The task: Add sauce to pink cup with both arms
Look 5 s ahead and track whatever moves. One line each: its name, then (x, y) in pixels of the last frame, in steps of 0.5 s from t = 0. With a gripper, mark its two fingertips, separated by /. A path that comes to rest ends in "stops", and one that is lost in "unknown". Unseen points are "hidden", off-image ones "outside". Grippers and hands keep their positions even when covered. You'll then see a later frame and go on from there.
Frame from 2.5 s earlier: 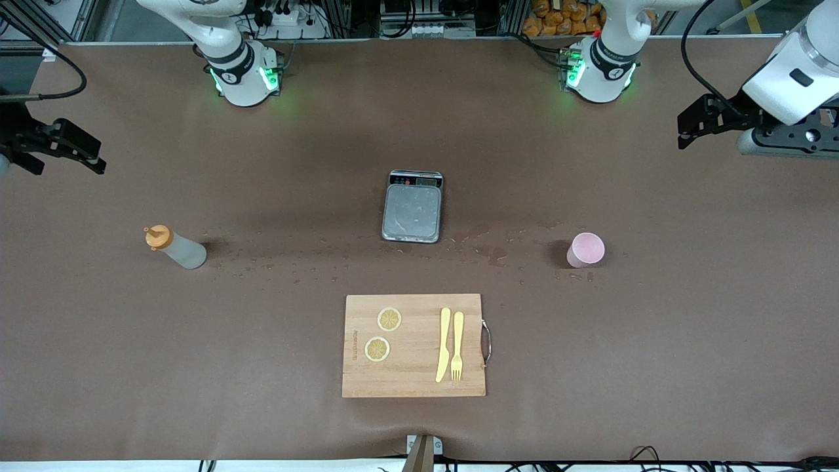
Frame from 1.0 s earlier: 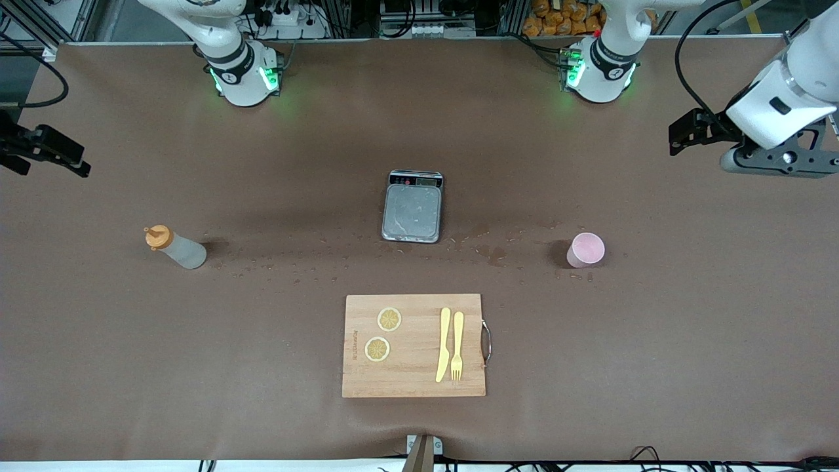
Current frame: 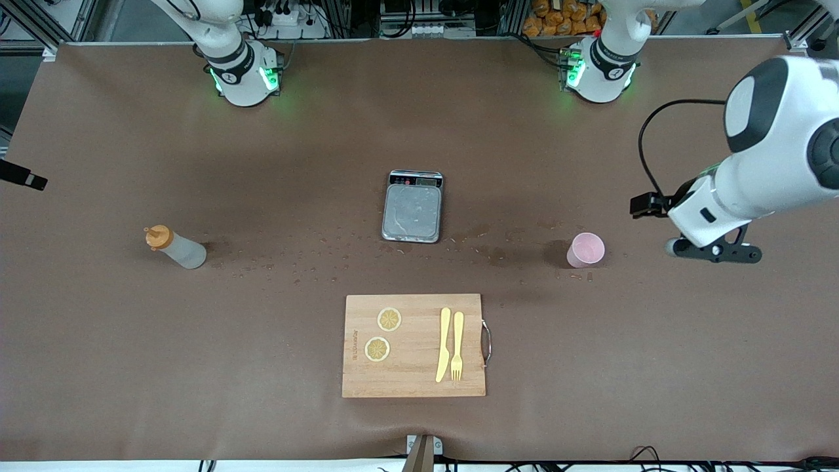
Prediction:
pink cup: (585, 250) (585, 250) (585, 250) (585, 250) (585, 250) (585, 249) (586, 248) (586, 247) (566, 242) (545, 236) (478, 215)
robot's left gripper: (637, 213)/(685, 218) (622, 234)/(667, 238) (606, 248)/(649, 254) (592, 254)/(632, 259) (588, 249)/(625, 254) (590, 245)/(626, 250) (591, 245)/(614, 249) (599, 249)/(601, 249) (592, 252)/(594, 252) (558, 237)/(560, 237) (492, 214)/(493, 214)
robot's right gripper: (3, 174)/(44, 185) (21, 170)/(50, 193) (35, 160)/(55, 193) (52, 161)/(63, 198) (78, 174)/(82, 212) (115, 195)/(116, 231) (129, 211)/(126, 246) (144, 221)/(140, 256) (151, 227)/(147, 261) (164, 231)/(161, 265) (175, 235)/(173, 269)

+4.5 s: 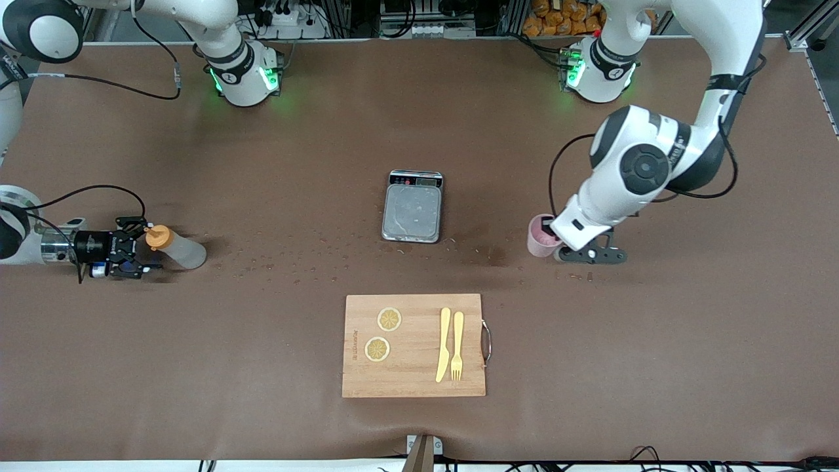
pink cup: (544, 236) (476, 215) (427, 205) (414, 205) (406, 205) stops
sauce bottle with orange cap: (178, 248) (178, 248) (178, 248) (177, 252) (175, 257) (174, 260) (173, 262) (172, 261) (193, 259) (236, 245) (280, 232)
robot's left gripper: (557, 236)/(558, 236) (489, 214)/(491, 213) (439, 202)/(440, 202) (413, 200)/(415, 200) (408, 197)/(409, 197) (412, 201)/(414, 201) (405, 206)/(425, 202) (400, 207)/(437, 200) (442, 212)/(483, 203) (535, 214)/(581, 212) (624, 207)/(676, 213)
robot's right gripper: (165, 231)/(162, 265) (175, 235)/(174, 269) (182, 236)/(181, 268) (186, 242)/(186, 261) (187, 246)/(186, 265) (183, 250)/(183, 269) (182, 252)/(183, 272) (175, 252)/(175, 269) (198, 252)/(198, 269) (236, 238)/(235, 256) (282, 224)/(280, 243)

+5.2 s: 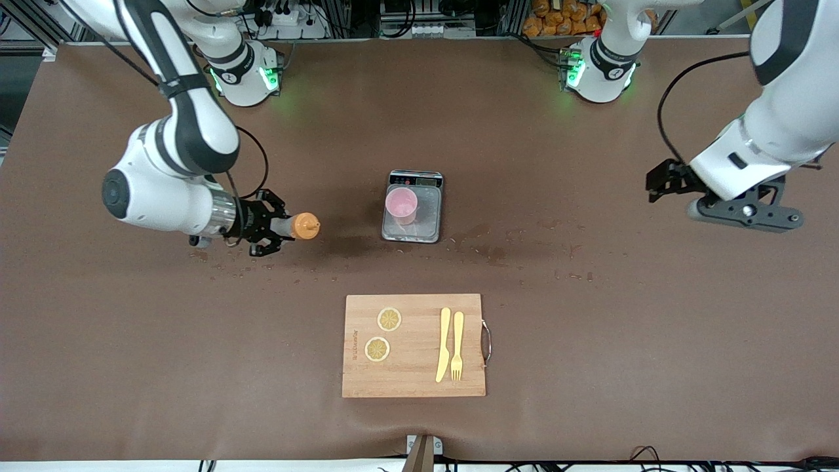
sauce bottle with orange cap: (296, 227) (317, 214) (333, 202) (335, 197) (338, 197) (341, 195) (345, 195) (345, 195) (343, 197) (332, 204) (282, 224)
robot's left gripper: (654, 197)/(708, 206) (679, 169)/(735, 177) (693, 158)/(750, 164) (693, 158)/(751, 164) (695, 161)/(753, 167) stops
robot's right gripper: (294, 220)/(292, 238) (317, 208)/(314, 223) (329, 196)/(327, 210) (331, 189)/(328, 202) (330, 189)/(327, 202) (329, 185)/(326, 199) (333, 185)/(330, 199) (333, 184)/(330, 198) (336, 186)/(334, 200) (320, 195)/(319, 210) (267, 215)/(269, 232)

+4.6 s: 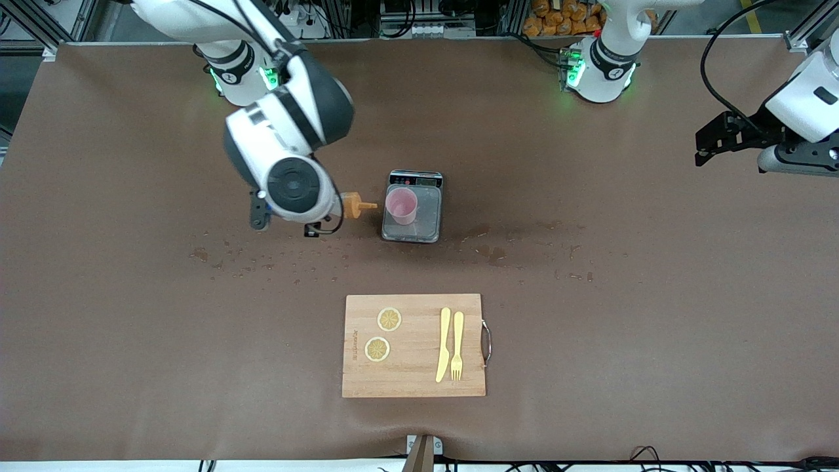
sauce bottle with orange cap: (330, 206) (271, 228) (219, 247) (188, 249) (179, 243) (184, 241) stops
robot's right gripper: (317, 196)/(316, 212) (257, 224)/(258, 240) (215, 241)/(217, 256) (190, 242)/(192, 256) (187, 234)/(188, 246) (192, 230)/(193, 243) (162, 233)/(162, 264) (108, 225)/(112, 255) (95, 220)/(112, 247) (92, 201)/(117, 224) (102, 186)/(135, 206)

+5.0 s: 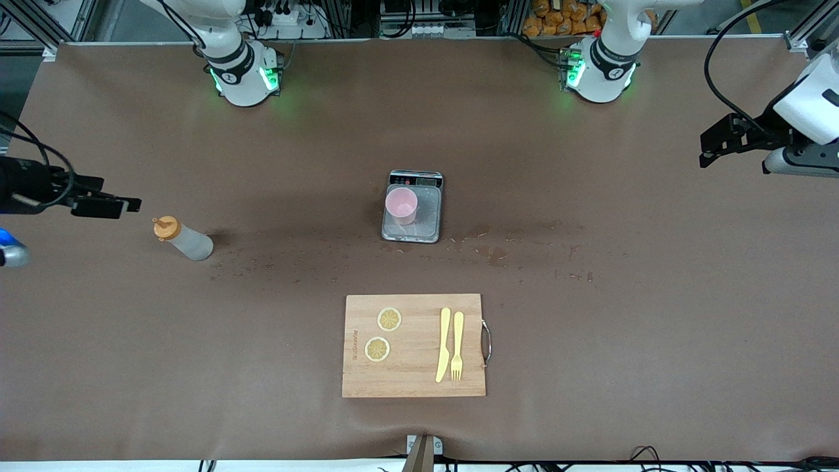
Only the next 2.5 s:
robot's right gripper: (104, 185)/(139, 204) (111, 173)/(153, 191) (85, 164)/(127, 173) (66, 177)/(114, 180) (60, 197)/(112, 199) (61, 204)/(114, 205)

